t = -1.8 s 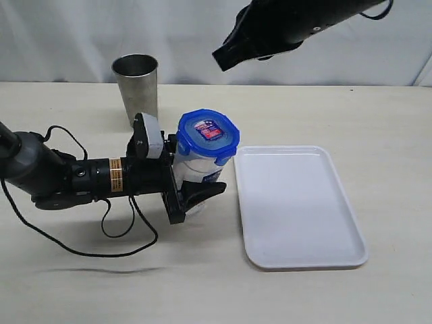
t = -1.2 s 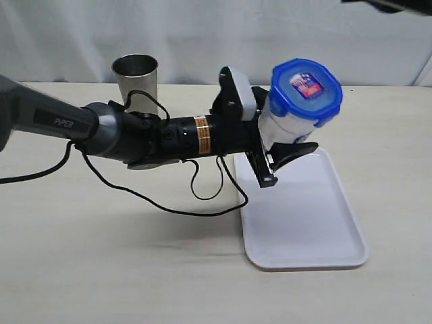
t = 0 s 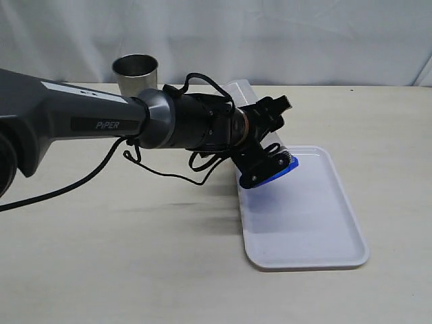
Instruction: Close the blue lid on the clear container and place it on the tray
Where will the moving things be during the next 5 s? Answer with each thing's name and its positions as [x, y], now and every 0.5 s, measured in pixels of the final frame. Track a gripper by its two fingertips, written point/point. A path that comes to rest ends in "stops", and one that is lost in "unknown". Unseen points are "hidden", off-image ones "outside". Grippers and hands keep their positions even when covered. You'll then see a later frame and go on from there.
clear container with blue lid: [262, 134] [274, 137] [332, 112] [359, 118] [323, 147] [318, 152] [317, 155] [316, 159] stops
robot's left gripper: [277, 121]/[243, 141] [286, 120]/[257, 147] [318, 88]/[335, 129] [362, 118]/[386, 155] [328, 142]/[349, 173] [324, 146]/[345, 176] [319, 143]/[346, 181] [321, 137]/[346, 178] [302, 145]/[319, 184] [279, 149]/[289, 179] [263, 143]/[263, 143]

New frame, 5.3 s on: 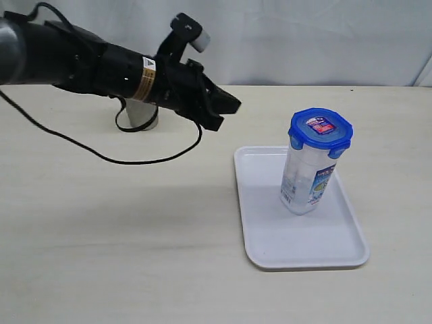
robot's left gripper: [243, 108]/[243, 108] [163, 71]/[163, 71] [143, 72]/[143, 72] outside outside outside outside outside outside outside outside

